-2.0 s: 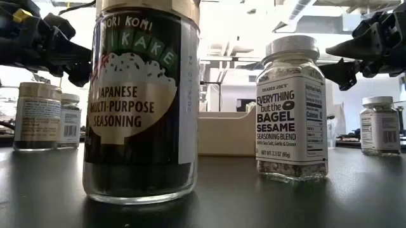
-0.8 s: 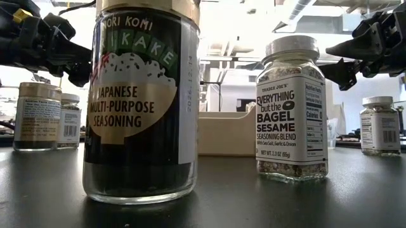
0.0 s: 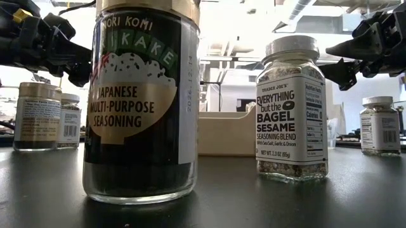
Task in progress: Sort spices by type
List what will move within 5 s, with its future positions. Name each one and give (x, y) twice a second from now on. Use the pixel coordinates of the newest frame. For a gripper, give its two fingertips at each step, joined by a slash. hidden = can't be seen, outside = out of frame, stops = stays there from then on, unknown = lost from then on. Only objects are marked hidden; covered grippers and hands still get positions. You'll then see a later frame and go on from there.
robot's right gripper: (327, 53)/(313, 73) (327, 54)/(313, 73) (327, 53)/(313, 73) (327, 53)/(313, 73) (327, 53)/(313, 73) (327, 56)/(312, 70) (322, 51)/(311, 69) (324, 38)/(327, 57) (327, 43)/(336, 57) (348, 55)/(346, 66) (381, 75)/(361, 80)

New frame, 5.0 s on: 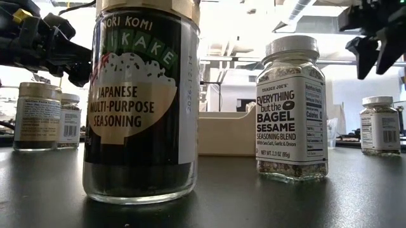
white-capped bagel seasoning jar: (380, 126) (380, 126) (380, 126) (380, 126) (379, 126) (373, 124) (370, 121) (350, 101) (339, 81) (345, 98) (354, 119)
robot's right gripper: (381, 75)/(361, 80) (386, 89)/(358, 93) (396, 102)/(365, 106) (401, 114)/(368, 117) (391, 117)/(371, 118) (377, 114)/(368, 115) (366, 112)/(377, 113) (336, 92)/(354, 96) (317, 67)/(336, 72) (338, 94)/(361, 96) (342, 118)/(370, 116)

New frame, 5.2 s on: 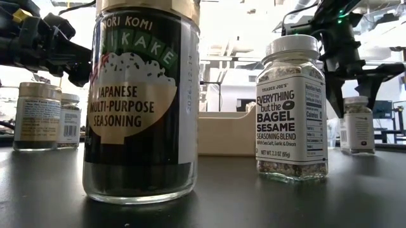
white-capped bagel seasoning jar: (357, 125) (353, 125) (349, 125) (346, 125) (344, 124) (341, 124) (339, 124) (343, 124) (349, 124) (352, 125) (353, 125)
robot's right gripper: (341, 119)/(368, 118) (338, 119)/(365, 119) (335, 115)/(361, 116) (332, 115)/(358, 116) (330, 115)/(356, 116) (330, 115)/(356, 116) (320, 113)/(345, 116) (347, 115)/(374, 114) (335, 114)/(361, 115) (335, 118)/(367, 119) (339, 109)/(376, 110)

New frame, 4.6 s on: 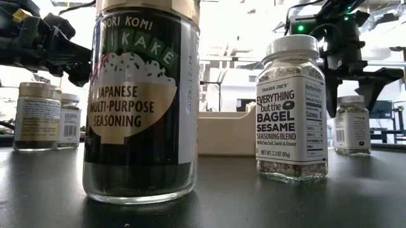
white-capped bagel seasoning jar: (353, 125) (353, 125) (353, 125) (353, 125) (353, 125) (353, 125) (353, 125) (353, 125) (358, 125) (327, 120) hidden
robot's right gripper: (333, 118)/(371, 119) (339, 100)/(375, 101) (350, 75)/(371, 82) (390, 60)/(366, 77) (394, 64)/(346, 78) (388, 69)/(343, 76) (376, 97)/(337, 99) (372, 117)/(336, 117) (371, 120)/(343, 120) (337, 116)/(319, 114) (281, 61)/(278, 65)

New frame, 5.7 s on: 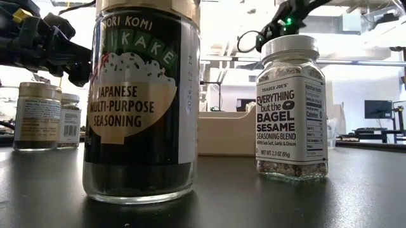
robot's right gripper: (289, 95)/(287, 97) (294, 104)/(293, 106) (311, 116)/(310, 117) (310, 115)/(306, 115) (309, 121)/(307, 122) (304, 114)/(304, 116) (301, 114)/(306, 116) (293, 112)/(297, 115) (284, 116)/(284, 118) (282, 118)/(279, 120) (284, 123)/(281, 124)

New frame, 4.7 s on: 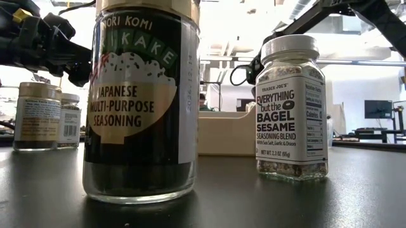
robot's left gripper: (111, 75)/(99, 63) (111, 75)/(99, 63) (111, 75)/(99, 63) (111, 75)/(99, 63) (111, 75)/(99, 63) (111, 75)/(99, 63) (111, 75)/(99, 63) (111, 75)/(99, 63) (111, 75)/(99, 63) (111, 73)/(100, 64) (112, 66)/(99, 70)
robot's right gripper: (284, 122)/(281, 124) (284, 123)/(281, 125) (284, 123)/(281, 125) (284, 123)/(280, 125) (278, 104)/(277, 107) (269, 63)/(279, 69) (256, 45)/(267, 56) (279, 47)/(283, 62) (326, 61)/(321, 76) (353, 73)/(355, 86) (342, 75)/(346, 89)

